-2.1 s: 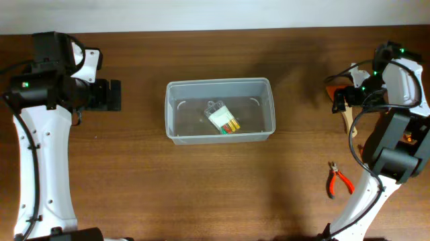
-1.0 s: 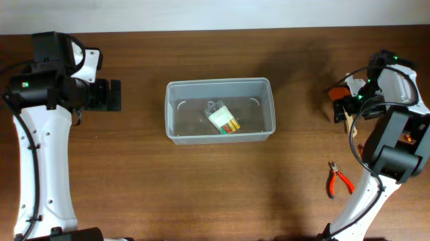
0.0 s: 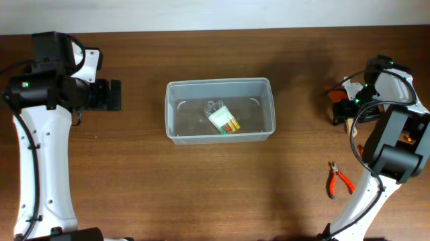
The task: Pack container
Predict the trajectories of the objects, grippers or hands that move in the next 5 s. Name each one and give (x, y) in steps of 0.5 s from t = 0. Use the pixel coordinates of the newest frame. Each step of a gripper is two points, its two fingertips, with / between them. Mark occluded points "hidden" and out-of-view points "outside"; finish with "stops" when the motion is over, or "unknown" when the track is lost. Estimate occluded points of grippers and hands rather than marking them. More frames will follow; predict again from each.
orange scraper with wooden handle: (343, 108) (341, 100) (340, 91) (308, 83) (230, 75) (209, 123) (205, 127) stops
robot's right gripper: (333, 124)/(356, 121) (341, 122)/(348, 121) (343, 121)/(347, 121) (322, 78)/(326, 77) (241, 89)/(245, 85) (228, 125)/(231, 121) (227, 111)/(246, 93) (303, 98)/(337, 91) (299, 148)/(331, 146) (317, 155)/(351, 152) (304, 149)/(336, 149)

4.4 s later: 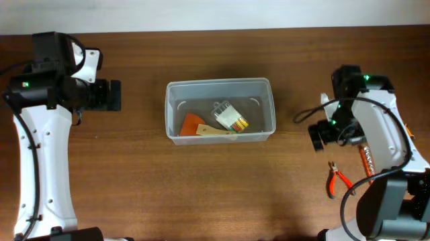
robot's right gripper: (315, 149)/(348, 143) (306, 151)/(338, 151) (354, 95)/(388, 107) (358, 91)/(390, 104) (360, 97)/(392, 109) (365, 106)/(395, 119) (370, 108)/(400, 120) (364, 112)/(393, 124) (370, 119)/(398, 133) (372, 119)/(399, 134) (367, 116)/(395, 129)

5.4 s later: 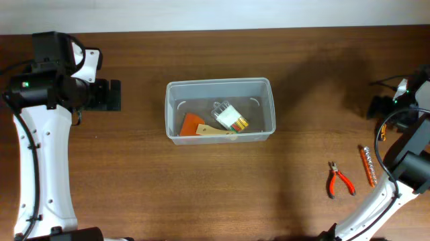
orange and black long-nose pliers: (395, 122) (395, 122) (395, 122) (395, 121) (394, 121) (393, 117) (392, 97) (390, 77) (342, 65) (271, 66) (236, 99)
robot's right gripper: (366, 117)/(394, 129) (364, 118)/(391, 131) (363, 119)/(391, 131) (368, 119)/(387, 128) (376, 119)/(383, 123) (376, 122)/(381, 124) (382, 119)/(383, 120) (396, 89)/(397, 90) (332, 64)/(333, 64) (259, 68)/(260, 68) (233, 101)/(234, 100)

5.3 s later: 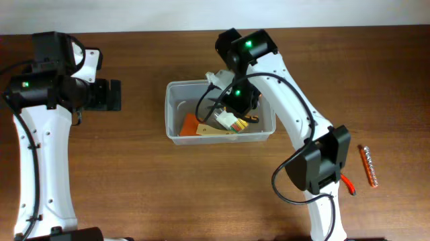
orange and black long-nose pliers: (236, 114) (237, 118) (239, 120) (242, 123) stops
robot's right gripper: (236, 116)/(237, 115) (230, 119)/(231, 118) (228, 119)/(230, 116) (231, 123)/(252, 101) (292, 88)/(327, 77) (321, 114)/(360, 108) (340, 125)/(380, 127) (333, 139)/(371, 142) (328, 133)/(365, 137) (321, 149)/(357, 155) (310, 155)/(342, 161)

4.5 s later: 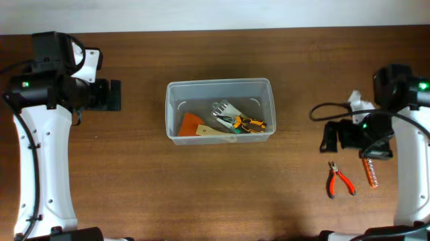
robot's right gripper: (320, 151)/(355, 157) (310, 152)/(342, 158) (352, 140)/(387, 150) (382, 140)/(416, 149) (381, 145)/(415, 150) (366, 153)/(396, 157) (366, 154)/(397, 155) (361, 153)/(391, 154) (355, 149)/(385, 149) (349, 157)/(377, 157) (357, 159)/(386, 160)

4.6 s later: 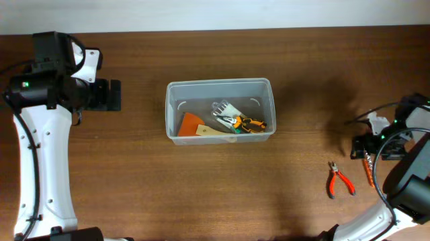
orange rail of metal sockets: (369, 166) (369, 166) (369, 166) (369, 166) (369, 166) (369, 166) (370, 166) (372, 166) (373, 166) (372, 154) (365, 114)
robot's right gripper: (350, 157)/(379, 158) (356, 160)/(385, 162) (357, 164)/(387, 165) (357, 163)/(386, 163) (355, 163)/(385, 164) (358, 163)/(381, 164) (363, 164)/(376, 164) (366, 164)/(373, 165) (367, 164)/(372, 164) (369, 156)/(371, 156) (360, 111)/(362, 111)

